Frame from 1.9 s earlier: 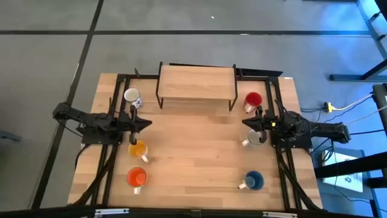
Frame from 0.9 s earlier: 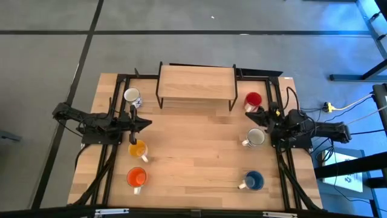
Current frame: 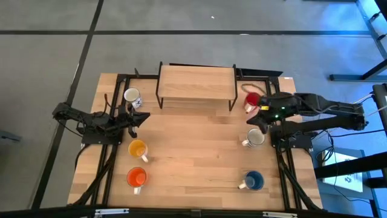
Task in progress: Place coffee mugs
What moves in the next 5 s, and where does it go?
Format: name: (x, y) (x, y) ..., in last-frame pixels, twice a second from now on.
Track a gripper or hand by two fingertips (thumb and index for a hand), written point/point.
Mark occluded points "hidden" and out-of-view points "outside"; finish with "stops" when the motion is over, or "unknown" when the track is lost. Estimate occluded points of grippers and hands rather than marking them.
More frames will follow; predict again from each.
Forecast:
white patterned mug: (255, 138) (255, 138) (255, 138) (255, 138) (254, 138) (253, 138) (253, 138) (247, 134) (232, 128) (220, 114) (217, 120)
robot's right gripper: (246, 124)/(246, 124) (249, 138)/(249, 138) (259, 144)/(260, 144) (260, 133)/(266, 129) (258, 136)/(264, 132) (259, 134)/(263, 131) (259, 132)/(259, 132) (252, 129)/(252, 129) (236, 120)/(236, 120) (224, 105)/(224, 105) (219, 114)/(219, 114)

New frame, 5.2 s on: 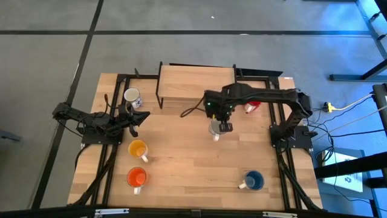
white patterned mug: (217, 128) (220, 133) (219, 134) (219, 134) (219, 134) (219, 128) (218, 120) (218, 111) (221, 97) (225, 82) (229, 68)
robot's right gripper: (218, 120)/(218, 120) (220, 125)/(220, 125) (220, 127)/(220, 124) (224, 138)/(223, 132) (223, 145)/(223, 138) (222, 144)/(222, 140) (221, 144)/(221, 143) (216, 116)/(216, 116) (225, 80)/(225, 80) (228, 73)/(228, 73) (228, 75)/(228, 75)

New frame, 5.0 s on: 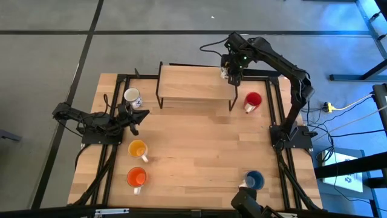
red mug: (252, 102) (252, 102) (252, 102) (252, 102) (252, 102) (252, 102) (252, 102) (252, 102) (252, 103) (249, 107) (246, 111)
robot's right gripper: (228, 75)/(228, 75) (229, 76)/(230, 74) (230, 74)/(231, 69) (230, 74)/(232, 69) (233, 69)/(238, 59) (246, 85)/(253, 78) (250, 105)/(256, 99) (247, 107)/(253, 100) (246, 108)/(252, 102) (249, 106)/(249, 106) (248, 112)/(248, 112)

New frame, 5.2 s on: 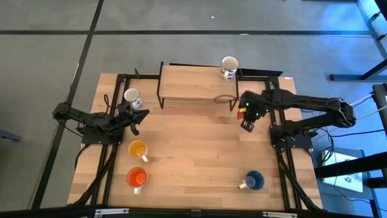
red mug: (245, 113) (225, 122) (211, 128) (206, 129) (206, 129) (206, 129) (206, 129) (206, 129) (202, 123) (199, 95) (205, 71)
robot's right gripper: (244, 119)/(244, 119) (226, 131)/(226, 131) (207, 133)/(207, 133) (204, 136)/(204, 135) (203, 126)/(204, 119) (205, 116)/(206, 110) (205, 121)/(206, 115) (206, 123)/(207, 119) (203, 118)/(203, 118) (200, 83)/(200, 83) (209, 59)/(209, 59)

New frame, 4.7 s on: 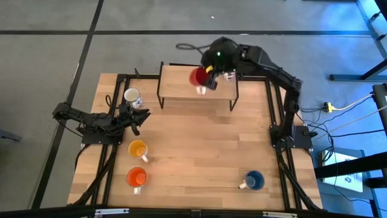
red mug: (200, 79) (209, 67) (210, 69) (211, 69) (211, 68) stops
human hand: outside (235, 211)/(238, 205) (236, 206)/(239, 199) (236, 203)/(239, 196) (235, 200)/(240, 193) (233, 194)/(240, 188) (233, 193)/(241, 186) outside outside outside outside
robot's left gripper: (149, 110)/(151, 113) (149, 110)/(151, 113) (149, 110)/(151, 113) (149, 110)/(151, 113) (149, 110)/(151, 113) (149, 110)/(151, 113) (149, 110)/(151, 113) (148, 108)/(149, 111) (157, 114)/(157, 118) (177, 133)/(178, 138) (184, 146)/(185, 151)
robot's right gripper: (204, 68)/(204, 67) (211, 58)/(211, 58) (212, 61)/(212, 61) (214, 62)/(214, 62) (212, 62)/(214, 59) (215, 59)/(217, 54) (214, 57)/(216, 52) (209, 90)/(209, 85) (222, 131)/(222, 125) (246, 162)/(247, 157) (263, 174)/(266, 170)

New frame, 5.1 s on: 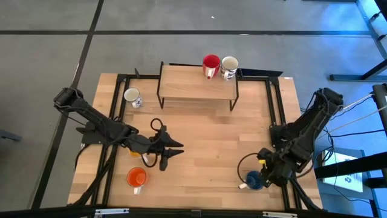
blue mug: (253, 180) (251, 179) (249, 177) (230, 160) (213, 142) (208, 140) stops
robot's left gripper: (184, 146)/(184, 151) (184, 146)/(184, 151) (184, 146)/(184, 150) (180, 141)/(180, 146) (175, 141)/(175, 145) (175, 140)/(175, 144) (175, 140)/(175, 144) (178, 134)/(179, 141) (197, 126)/(199, 133) (209, 126)/(212, 133) (207, 130)/(209, 137)
robot's right gripper: (262, 176)/(265, 172) (258, 176)/(264, 170) (257, 171)/(257, 171) (232, 149)/(232, 149) (213, 132)/(213, 132) (210, 132)/(210, 132) (206, 134)/(207, 130) (216, 138)/(217, 129) (233, 145)/(236, 137) (243, 145)/(246, 137) (247, 146)/(250, 139)

